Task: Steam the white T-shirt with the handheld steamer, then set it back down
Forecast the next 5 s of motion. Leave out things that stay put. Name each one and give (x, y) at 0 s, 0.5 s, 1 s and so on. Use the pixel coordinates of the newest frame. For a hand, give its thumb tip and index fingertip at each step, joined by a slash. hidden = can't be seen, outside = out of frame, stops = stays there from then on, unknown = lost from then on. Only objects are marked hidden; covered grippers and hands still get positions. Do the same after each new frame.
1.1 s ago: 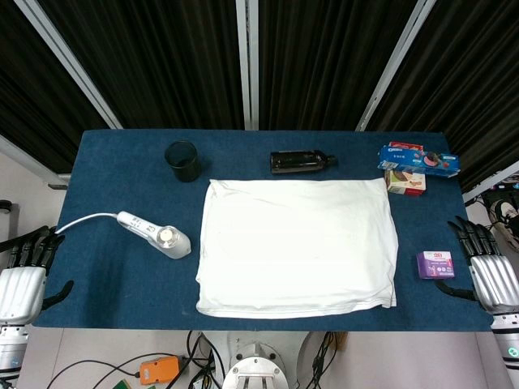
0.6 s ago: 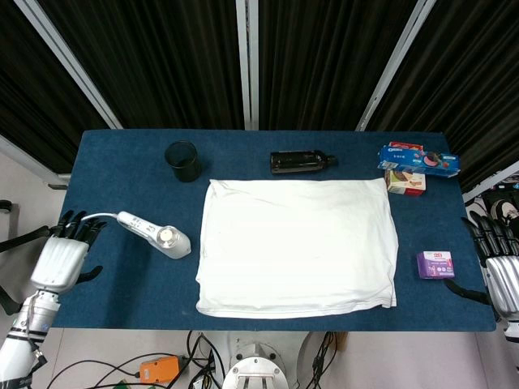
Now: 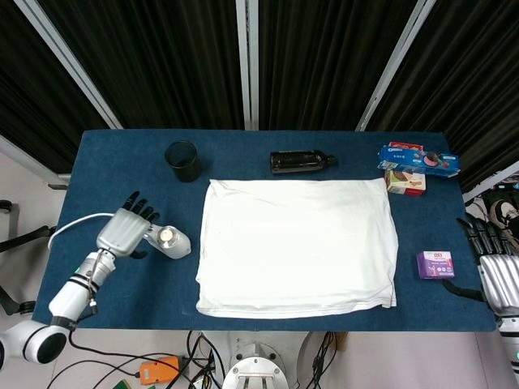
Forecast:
white handheld steamer: (157, 236) (157, 236) (157, 236) (157, 236) (156, 239) (155, 240) (158, 237) (183, 231) (224, 241) (242, 251) (232, 233)
left robot hand: (147, 254)/(158, 215) (151, 251)/(159, 214) (153, 252)/(160, 219) (155, 253)/(160, 225) (156, 256)/(160, 230) (154, 257)/(158, 233) (157, 252)/(159, 233) (185, 243)/(182, 224) (229, 252)/(221, 233) (251, 262)/(243, 243) (242, 243)/(232, 226)
right robot hand: (442, 281)/(457, 219) (441, 280)/(456, 218) (441, 281)/(456, 219) (443, 281)/(458, 220) (444, 281)/(459, 220) (442, 280)/(458, 219) (442, 280)/(458, 218) (431, 283)/(441, 227) (386, 290)/(369, 258) (367, 294)/(345, 271) (367, 294)/(345, 271)

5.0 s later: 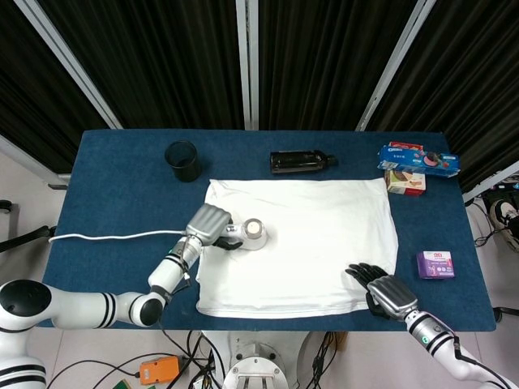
white handheld steamer: (232, 233) (216, 224) (235, 255) (208, 247) (187, 238) (235, 240) (241, 225) (198, 213) (166, 207) (159, 228) (164, 224)
left robot hand: (242, 243)/(232, 226) (227, 233)/(216, 217) (247, 266)/(236, 247) (221, 257)/(208, 240) (197, 246)/(182, 232) (247, 249)/(236, 232) (252, 233)/(239, 219) (210, 219)/(195, 207) (176, 215)/(159, 200) (169, 233)/(152, 218) (171, 237)/(163, 199)
right robot hand: (367, 294)/(345, 271) (367, 293)/(345, 269) (367, 293)/(345, 269) (367, 292)/(345, 268) (368, 292)/(346, 267) (369, 292)/(347, 267) (369, 292)/(347, 267) (368, 290)/(346, 267) (377, 282)/(356, 257) (399, 272)/(379, 241) (404, 271)/(387, 238)

